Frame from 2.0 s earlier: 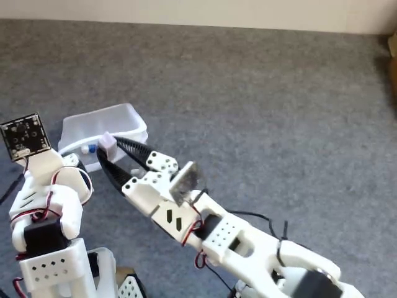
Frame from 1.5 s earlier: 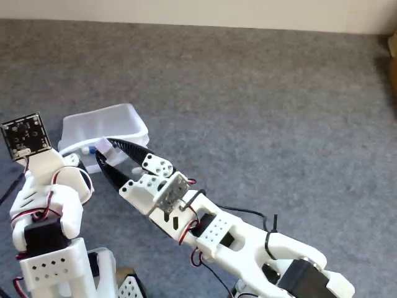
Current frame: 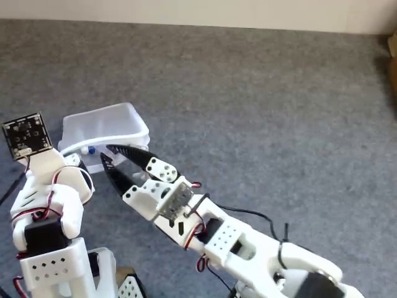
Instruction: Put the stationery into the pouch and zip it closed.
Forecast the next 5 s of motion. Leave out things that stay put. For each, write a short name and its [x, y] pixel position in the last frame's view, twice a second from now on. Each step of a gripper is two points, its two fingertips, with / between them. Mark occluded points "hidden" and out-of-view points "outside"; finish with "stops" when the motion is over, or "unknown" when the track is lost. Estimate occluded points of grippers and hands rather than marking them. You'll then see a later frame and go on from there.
translucent mesh zipper pouch: [104, 136] [105, 136] [104, 135] [96, 136] [92, 139] [100, 138] [106, 144] [81, 149] [48, 153] [19, 159] [7, 171]
left gripper: [68, 153]/[72, 151] [71, 152]/[74, 151] [70, 152]/[74, 151] [69, 155]/[72, 154] [69, 161]/[74, 160] [78, 166]/[83, 164] [74, 163]/[79, 162] [50, 170]/[55, 168] [23, 179]/[28, 177] [1, 186]/[6, 184] outside
right gripper: [101, 153]/[107, 147] [110, 168]/[124, 153] [104, 163]/[120, 150] [105, 159]/[117, 150] [111, 156]/[123, 147] [117, 165]/[132, 154] [119, 167]/[136, 152] [119, 169]/[136, 153] [118, 172]/[135, 156] [113, 171]/[129, 155] [89, 160]/[104, 141]

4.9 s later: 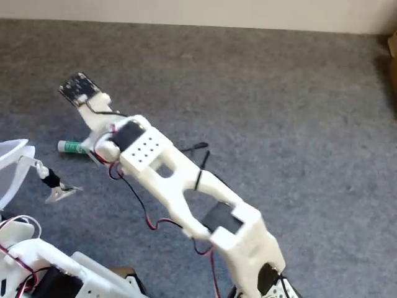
translucent mesh zipper pouch: [7, 170] [7, 174] [7, 174] [9, 174] [16, 172] [25, 169] [34, 166] [46, 162] [69, 156] [91, 155] [102, 159]
green and white glue stick: [82, 148] hidden hidden [94, 152] hidden hidden hidden hidden hidden [191, 141] [200, 145]
left gripper: outside outside outside outside outside outside [1, 184]/[5, 180] [10, 178]/[15, 175] [34, 167]/[39, 165] [54, 167]/[59, 165] [61, 167]/[66, 165]
right gripper: [93, 160]/[108, 142] [73, 160]/[87, 140] [77, 160]/[88, 140] [88, 159]/[95, 144] [105, 157]/[111, 145] [125, 154]/[134, 144] [141, 149]/[151, 141] [145, 142]/[156, 133] [163, 147]/[175, 139] [182, 152]/[195, 144] [192, 156]/[205, 149]

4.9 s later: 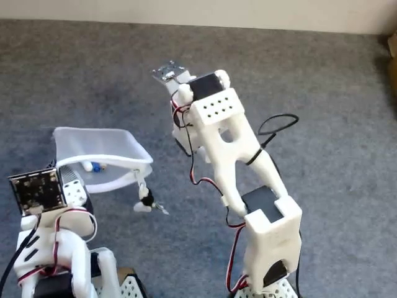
translucent mesh zipper pouch: [100, 158] [107, 161] [111, 162] [106, 155] [98, 151] [92, 152] stops
green and white glue stick: [200, 145] [201, 148] [204, 151] [208, 155] [208, 164] [209, 167] [207, 166] [205, 165] [205, 166] [206, 169] [209, 174]
left gripper: [60, 168]/[65, 166] [66, 165]/[71, 163] [70, 160]/[75, 158] [66, 149]/[70, 148] [58, 147]/[63, 146] [52, 150]/[57, 148] stops
right gripper: [192, 155]/[205, 148] [193, 159]/[206, 152] [195, 163]/[209, 155] [199, 167]/[213, 159] [200, 174]/[214, 167] [202, 173]/[215, 166] [200, 170]/[213, 164] [197, 168]/[210, 161] [197, 167]/[211, 161] [199, 170]/[212, 164] [199, 174]/[213, 167]

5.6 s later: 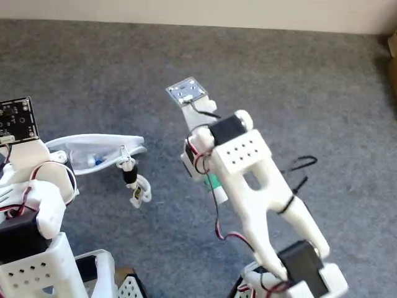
translucent mesh zipper pouch: [92, 153] [92, 153] [92, 154] [92, 154] [92, 154] [92, 154] [93, 155] [95, 158] [98, 162] [99, 159] [100, 157]
green and white glue stick: [212, 180] [198, 169] [182, 162] [159, 165] [140, 156] [121, 146] [105, 141] [100, 156] [96, 171] [99, 166] [104, 161]
right gripper: [200, 178]/[214, 171] [186, 169]/[203, 161] [171, 163]/[190, 154] [147, 168]/[167, 156] [127, 158]/[148, 146] [106, 148]/[129, 136] [89, 144]/[112, 131] [86, 163]/[101, 145] [82, 181]/[89, 159] [85, 174]/[94, 153] [88, 168]/[99, 143]

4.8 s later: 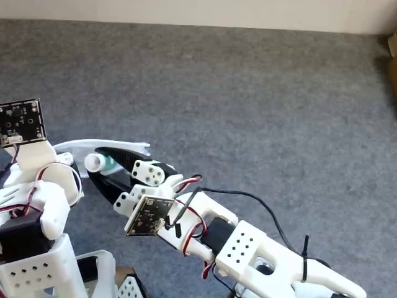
green and white glue stick: [101, 162] [107, 160] [120, 167] [117, 158] [114, 150] [103, 152] [91, 158] [91, 155] stops
right gripper: [87, 170]/[96, 149] [90, 165]/[104, 133] [102, 158]/[110, 153] [101, 156]/[109, 142] [99, 154]/[107, 131] [106, 162]/[116, 134] [116, 173]/[130, 143] [126, 178]/[147, 149] [134, 195]/[154, 170] [132, 202]/[151, 178] [127, 200]/[146, 176]

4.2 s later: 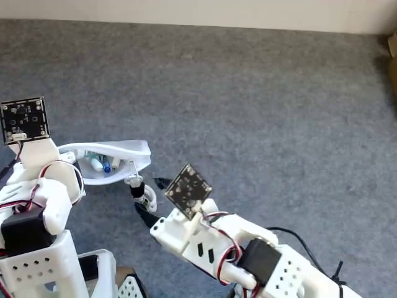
right gripper: [136, 204]/[154, 180] [130, 202]/[149, 177] [124, 200]/[144, 175] [121, 197]/[140, 174] [118, 193]/[129, 189] [120, 197]/[133, 185] [121, 196]/[134, 184] [121, 195]/[135, 183] [123, 198]/[138, 181] [120, 195]/[135, 174] [120, 194]/[133, 183]

